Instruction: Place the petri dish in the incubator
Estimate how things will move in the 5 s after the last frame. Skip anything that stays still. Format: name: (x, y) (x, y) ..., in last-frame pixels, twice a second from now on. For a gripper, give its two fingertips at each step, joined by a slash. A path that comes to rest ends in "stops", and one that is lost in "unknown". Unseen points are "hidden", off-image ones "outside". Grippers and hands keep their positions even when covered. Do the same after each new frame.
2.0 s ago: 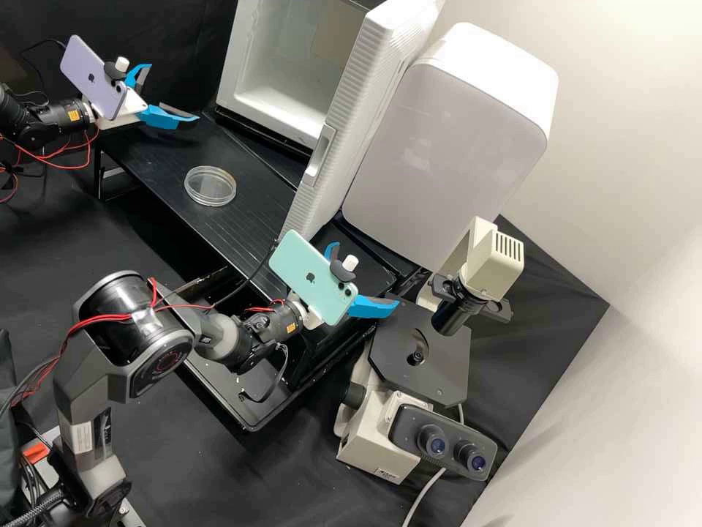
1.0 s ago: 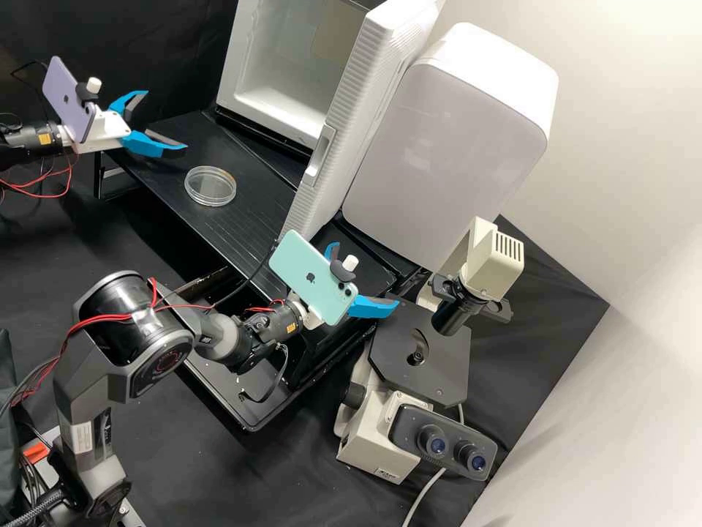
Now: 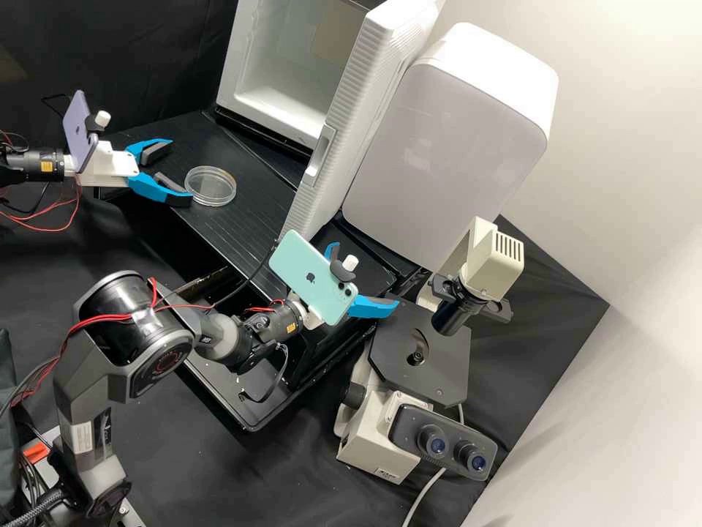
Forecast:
left gripper: (193, 195)/(172, 141) (214, 204)/(193, 146) (226, 211)/(205, 152) (227, 211)/(206, 154) (227, 211)/(206, 154) (227, 211)/(206, 154) (227, 211)/(206, 154) (227, 211)/(206, 154) (228, 205)/(207, 154) (228, 197)/(209, 154) (228, 195)/(209, 154)

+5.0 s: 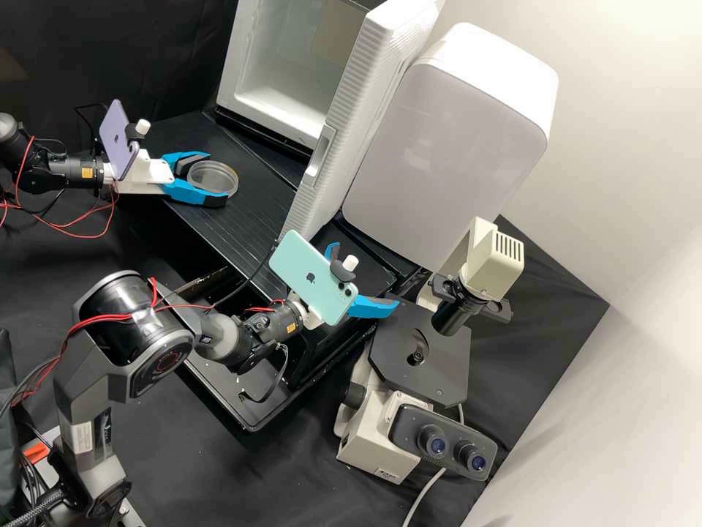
clear petri dish: (213, 180) (212, 180) (212, 160) (217, 119) (242, 107) (267, 96) (288, 88) (292, 96) (296, 103) (292, 100) (291, 99)
left gripper: (228, 195)/(209, 154) (227, 195)/(209, 154) (228, 176)/(209, 135) (234, 133)/(215, 91) (262, 121)/(237, 81) (290, 109)/(259, 72) (313, 100)/(277, 65) (318, 107)/(281, 73) (322, 115)/(285, 80) (317, 109)/(281, 78) (315, 107)/(279, 76)

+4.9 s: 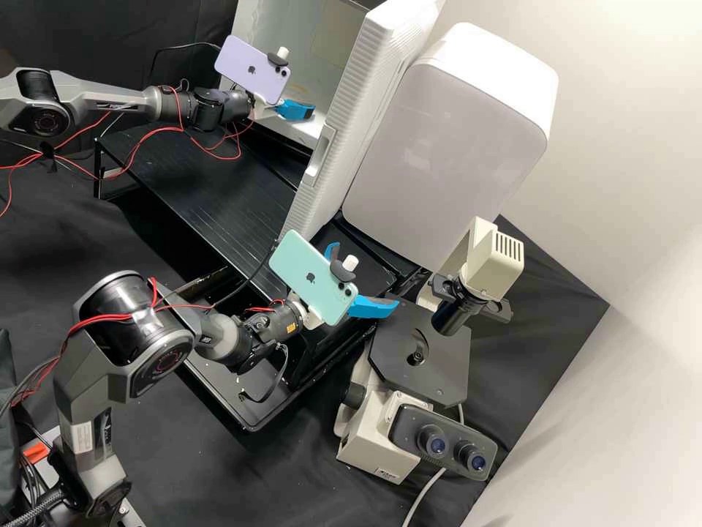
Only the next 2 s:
left gripper: (315, 107)/(280, 76) (318, 111)/(276, 76) (314, 115)/(267, 70) (297, 137)/(249, 83) (285, 152)/(242, 97)

